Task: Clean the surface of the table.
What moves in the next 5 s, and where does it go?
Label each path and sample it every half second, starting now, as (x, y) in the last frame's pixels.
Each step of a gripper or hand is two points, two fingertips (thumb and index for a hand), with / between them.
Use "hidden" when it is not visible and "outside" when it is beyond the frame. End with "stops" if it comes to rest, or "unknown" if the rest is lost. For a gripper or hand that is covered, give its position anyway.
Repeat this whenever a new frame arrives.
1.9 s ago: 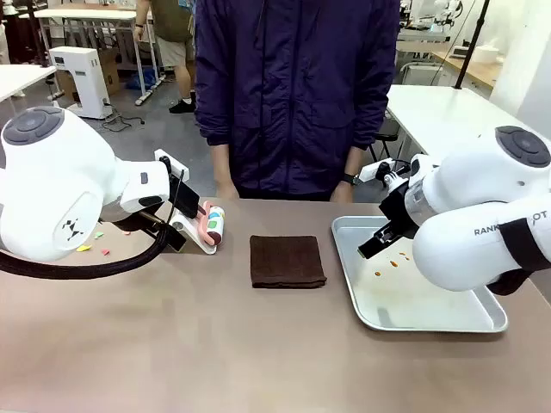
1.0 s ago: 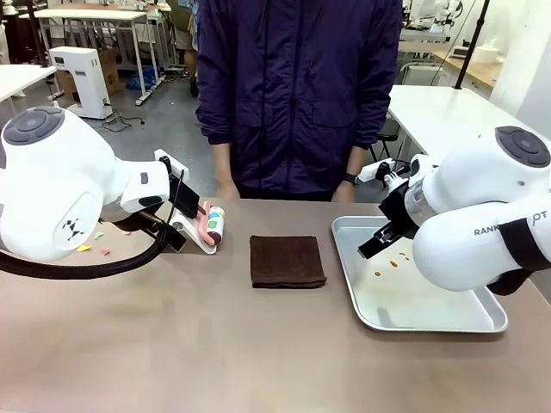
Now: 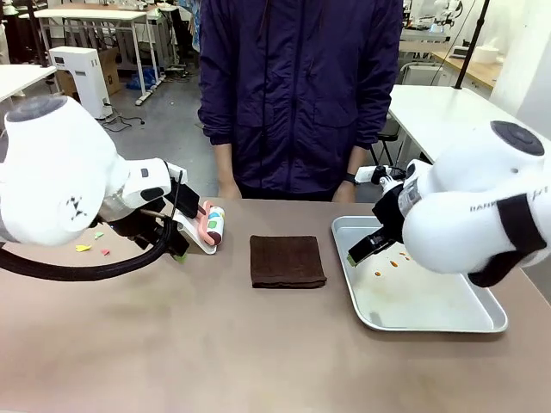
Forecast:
robot's left gripper: (183, 261)/(150, 250) (174, 215)/(143, 224) (54, 161)/(43, 189) (21, 160)/(19, 200) (6, 173)/(4, 214) (11, 171)/(9, 212) (37, 149)/(32, 188) (126, 138)/(110, 170) (173, 161)/(150, 186) (184, 182)/(158, 203) (185, 182)/(159, 203)
robot's right gripper: (379, 249)/(348, 260) (390, 234)/(361, 219) (482, 182)/(471, 142) outside outside outside (547, 224)/(543, 184) (427, 231)/(402, 210) (352, 238)/(322, 224) (330, 248)/(299, 235) (324, 251)/(292, 240)

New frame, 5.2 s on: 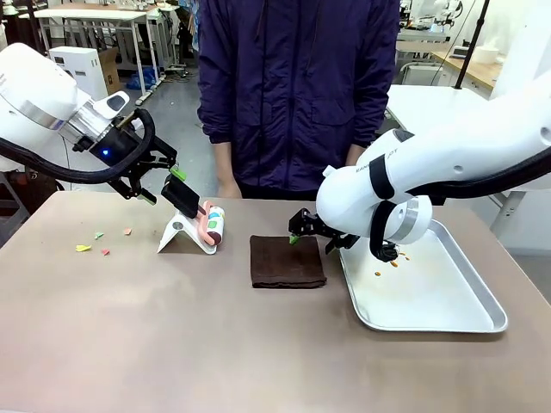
pink lint roller with black handle: (197, 212) (197, 212) (197, 212) (197, 212) (197, 212) (197, 212) (199, 211) (200, 202) (201, 192) (170, 165) (84, 169)
brown cloth: (287, 262) (287, 262) (287, 262) (287, 262) (287, 262) (287, 262) (286, 262) (285, 259) (284, 256) (322, 237) (401, 237)
robot's left gripper: (185, 182)/(159, 203) (187, 182)/(161, 203) (188, 182)/(162, 203) (191, 182)/(164, 203) (195, 186)/(169, 205) (194, 189)/(177, 202) (190, 195)/(183, 199) (190, 193)/(183, 198) (191, 175)/(185, 180) (160, 151)/(156, 159) (57, 144)/(59, 155)
robot's right gripper: (324, 253)/(292, 241) (324, 253)/(291, 243) (330, 249)/(295, 243) (323, 256)/(289, 249) (323, 258)/(288, 252) (308, 259)/(300, 257) (305, 257)/(296, 256) (302, 256)/(298, 256) (296, 236)/(293, 234) (313, 204)/(311, 201) (388, 189)/(387, 186)

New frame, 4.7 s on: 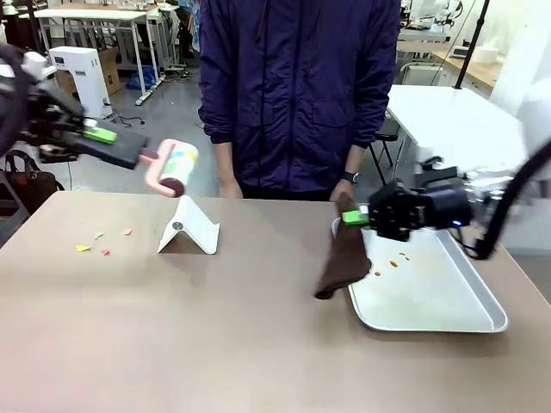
pink lint roller with black handle: (142, 158) (46, 176) (3, 202) (0, 226) (0, 234) stops
brown cloth: (345, 251) (439, 227) (512, 253) (533, 285) (530, 289) (529, 289) (529, 288) (529, 288) (523, 285) (513, 279) (494, 273)
hand on the right: (331, 205)/(338, 216) (330, 204)/(337, 215) (329, 203)/(336, 215) (329, 203)/(336, 214) (329, 202)/(335, 211) (328, 200)/(334, 205) (351, 172)/(366, 184) (365, 165)/(393, 187) (364, 171)/(395, 196) (362, 169)/(392, 195) (361, 169)/(390, 194)
robot's left gripper: (122, 143)/(120, 152) (13, 159)/(15, 170) outside outside outside stops
robot's right gripper: (340, 222)/(339, 218) (429, 175)/(429, 172) (535, 213)/(536, 208) (547, 255)/(547, 250) (549, 253)/(549, 248) (549, 253)/(549, 248) (549, 253)/(549, 248) (549, 253)/(549, 248) (549, 253)/(549, 248) (528, 249)/(527, 245) (497, 245)/(494, 242)

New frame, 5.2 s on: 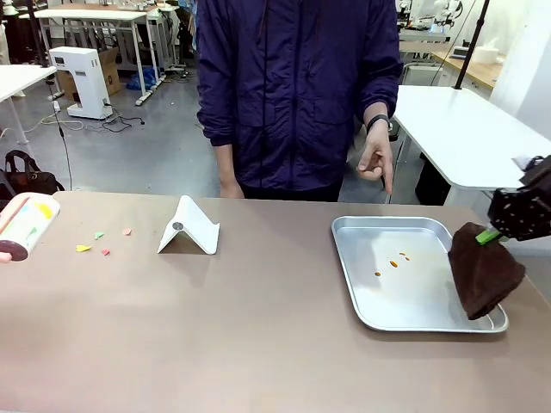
brown cloth: (483, 270) (462, 269) (446, 265) (431, 262) (416, 260) (398, 268) (406, 275) (420, 281) (429, 270) (429, 233) (457, 201)
hand on the left: (243, 204)/(236, 215) (241, 205)/(234, 216) (235, 205)/(228, 216) (229, 205)/(222, 217) (219, 204)/(214, 217) (212, 211)/(207, 222) (212, 210)/(207, 221) (213, 206)/(208, 219) (221, 204)/(215, 216) (238, 203)/(232, 215) (245, 203)/(238, 214)
hand on the right: (361, 169)/(389, 194) (358, 169)/(387, 194) (352, 170)/(381, 195) (346, 171)/(375, 195) (329, 188)/(341, 195) (327, 200)/(332, 206) (329, 204)/(333, 212) (331, 205)/(336, 215) (334, 206)/(340, 217) (340, 206)/(346, 216) (343, 206)/(349, 216)
robot's right gripper: (482, 245)/(479, 243) (457, 243)/(454, 242) (448, 237)/(445, 236) (413, 244)/(410, 243) (394, 247)/(392, 245) (373, 255)/(371, 253) (369, 272)/(367, 270) (390, 278)/(388, 276) (417, 255)/(415, 253) (428, 205)/(428, 202) (465, 168)/(466, 164)

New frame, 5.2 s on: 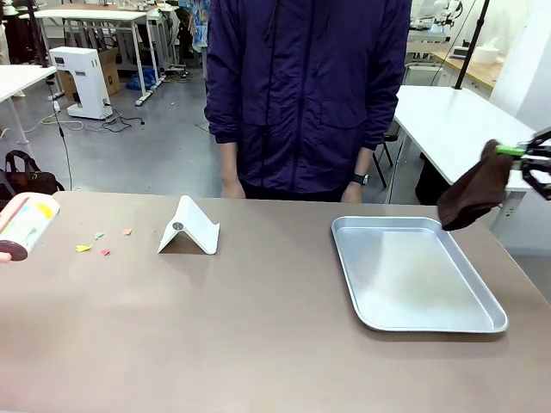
pink lint roller with black handle: (0, 233) (0, 233) (0, 233) (0, 233) (0, 233) (2, 229) (5, 223) (14, 230) (24, 236) (38, 239) (55, 236)
brown cloth: (476, 189) (513, 203) (529, 208) (531, 206) stops
robot's left gripper: outside outside outside outside outside outside outside outside outside (8, 228)/(2, 236) (31, 225)/(24, 233)
robot's right gripper: (494, 155)/(496, 151) outside outside stops

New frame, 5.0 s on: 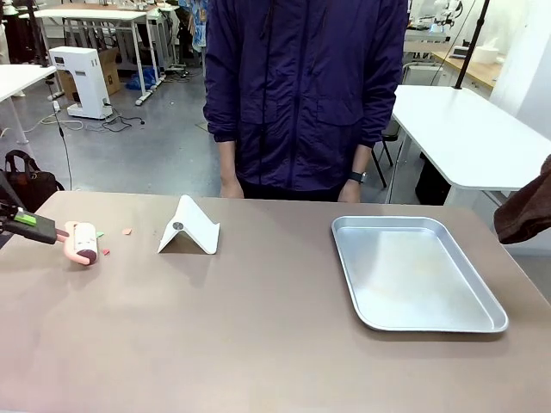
pink lint roller with black handle: (55, 236) (82, 231) (107, 226) (103, 205) (51, 174) (3, 182) (0, 201) (0, 205) (0, 205) (0, 205) (2, 193)
brown cloth: (533, 204) (533, 204) (533, 204) (533, 204) (533, 204) (533, 204) (533, 204) (533, 204) (533, 204) (532, 205) (483, 201)
robot's left gripper: (31, 225)/(24, 233) (64, 221)/(57, 228) (96, 216)/(90, 222) (96, 213)/(90, 219) (12, 146)/(11, 155) outside outside outside outside outside outside
robot's right gripper: outside outside outside outside outside outside outside outside outside outside (502, 166)/(503, 161)

